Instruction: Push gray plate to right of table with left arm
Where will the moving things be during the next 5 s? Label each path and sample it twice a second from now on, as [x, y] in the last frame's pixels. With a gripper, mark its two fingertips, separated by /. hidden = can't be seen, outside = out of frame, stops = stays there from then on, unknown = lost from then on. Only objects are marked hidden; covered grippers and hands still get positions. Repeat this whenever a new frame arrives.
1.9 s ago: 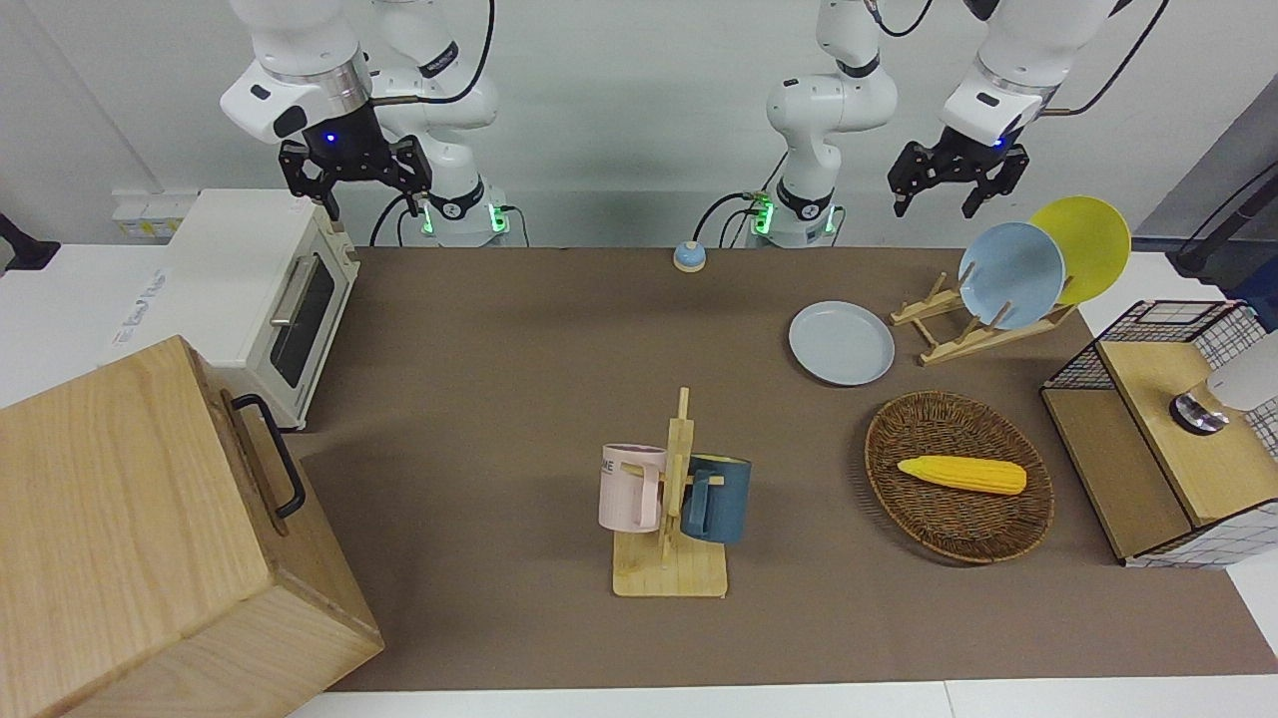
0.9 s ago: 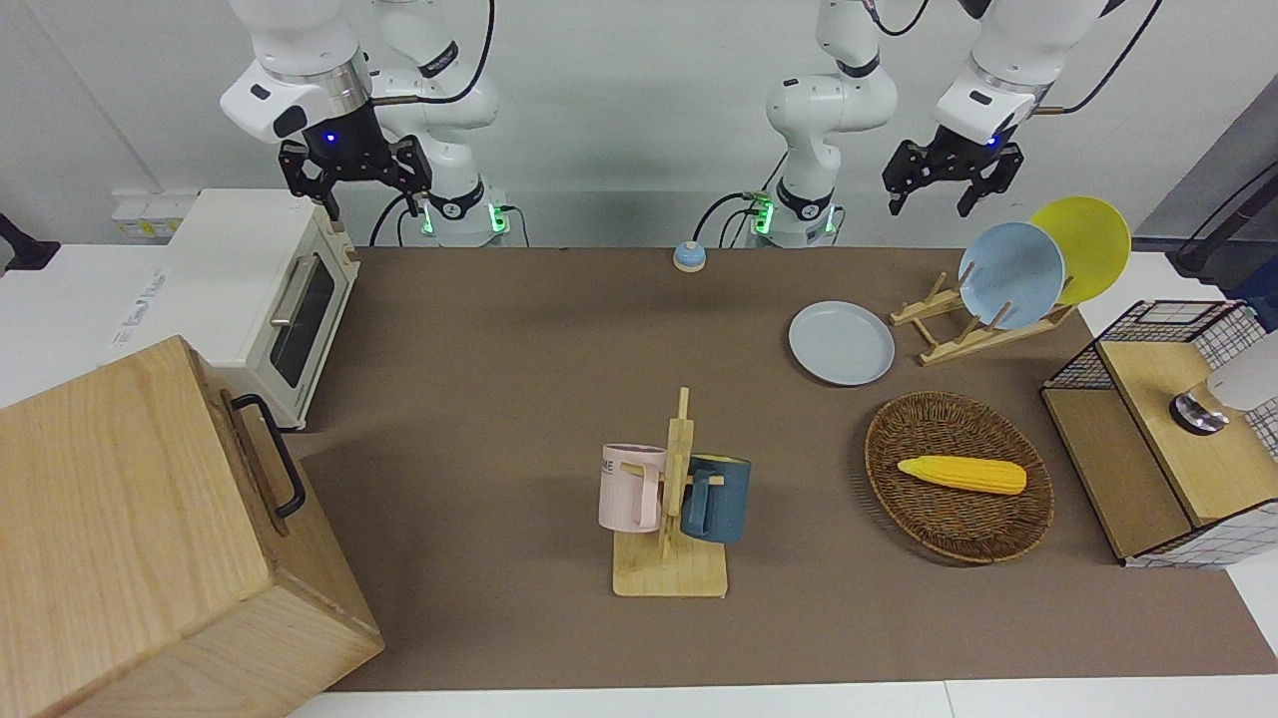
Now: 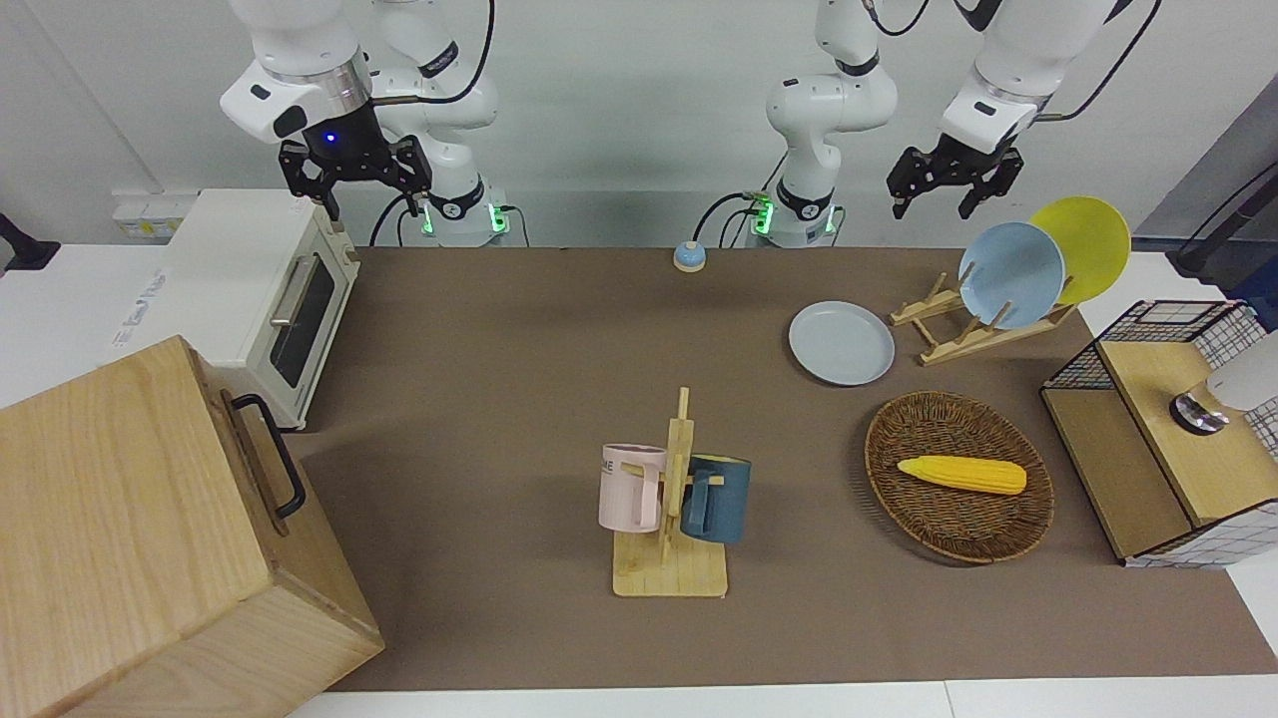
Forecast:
gray plate: [841, 343] [841, 343] [841, 343] [841, 343] [841, 343] [829, 344] [805, 347] [780, 350] [746, 349] [702, 345] [659, 342]
right gripper: [897, 217]/[965, 219] [897, 219]/[965, 219] [892, 252]/[954, 253] [887, 287]/[942, 289] [878, 318]/[929, 320] [861, 335]/[904, 337] [840, 340]/[869, 341] [819, 345]/[833, 345] [786, 345]/[794, 345] [743, 341]/[751, 341] [700, 338]/[709, 338]

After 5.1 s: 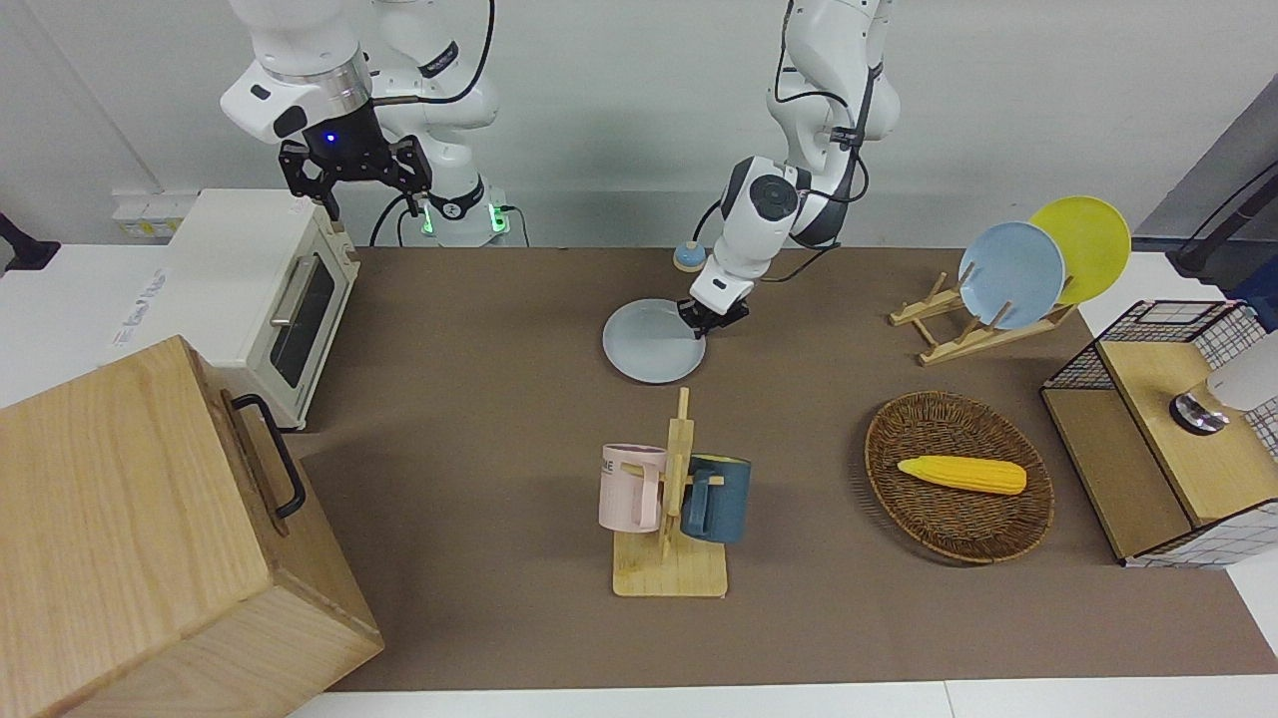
gray plate: [653, 341] [618, 344] [583, 347] [553, 349] [545, 351] stops
right gripper: [695, 337]/[703, 337] [661, 340]/[669, 339] [626, 343]/[634, 341] [595, 345]/[606, 343] [579, 346]/[608, 344] [595, 342]/[644, 342] [660, 334]/[712, 339] [697, 324]/[751, 332] [743, 313]/[800, 319] [819, 266]/[881, 270] [863, 224]/[930, 226]

